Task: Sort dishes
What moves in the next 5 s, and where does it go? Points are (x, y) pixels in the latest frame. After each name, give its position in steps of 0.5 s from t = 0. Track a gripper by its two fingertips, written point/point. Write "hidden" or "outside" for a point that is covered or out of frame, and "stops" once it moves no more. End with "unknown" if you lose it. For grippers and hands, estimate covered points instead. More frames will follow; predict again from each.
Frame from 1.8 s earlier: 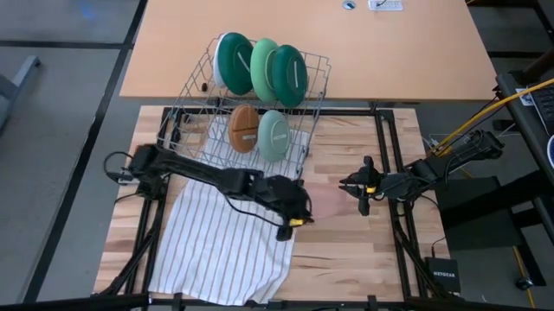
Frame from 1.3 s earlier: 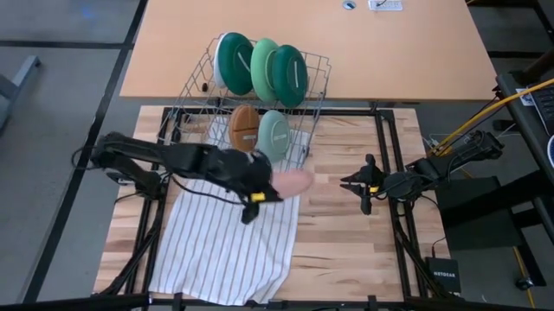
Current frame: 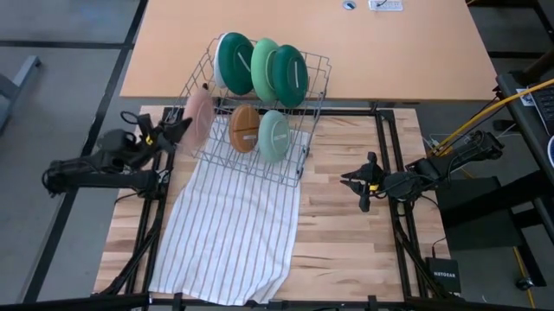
pink plate: (197, 120) (203, 115) (211, 111) (214, 111) (217, 112) (219, 113) (217, 118) stops
robot's left gripper: (192, 118)/(192, 118) (199, 115)/(199, 115) (206, 110)/(206, 110) (213, 109)/(213, 109) (217, 111)/(217, 111) (217, 123)/(219, 122) (214, 129)/(216, 129) (211, 133)/(214, 133) (209, 129)/(214, 129) (204, 125)/(208, 127) (198, 137)/(201, 139)

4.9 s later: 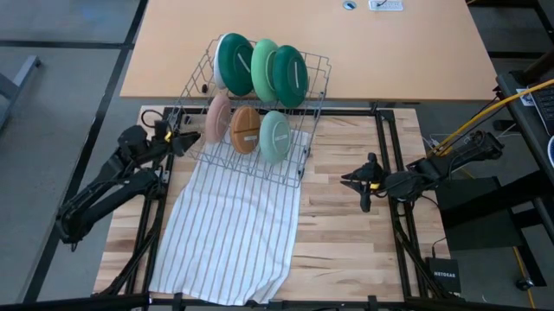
robot's left gripper: (198, 131)/(201, 133) (196, 146)/(197, 151) (210, 155)/(208, 164) (211, 170)/(207, 183) (215, 166)/(215, 178) stops
robot's right gripper: (341, 181)/(342, 177) (351, 173)/(352, 170) (356, 171)/(357, 167) (345, 181)/(346, 178) (344, 187)/(344, 183) (344, 189)/(344, 185) (344, 189)/(344, 186) (344, 189)/(344, 185) (344, 185)/(344, 181) (346, 179)/(346, 176) (346, 179)/(346, 176)

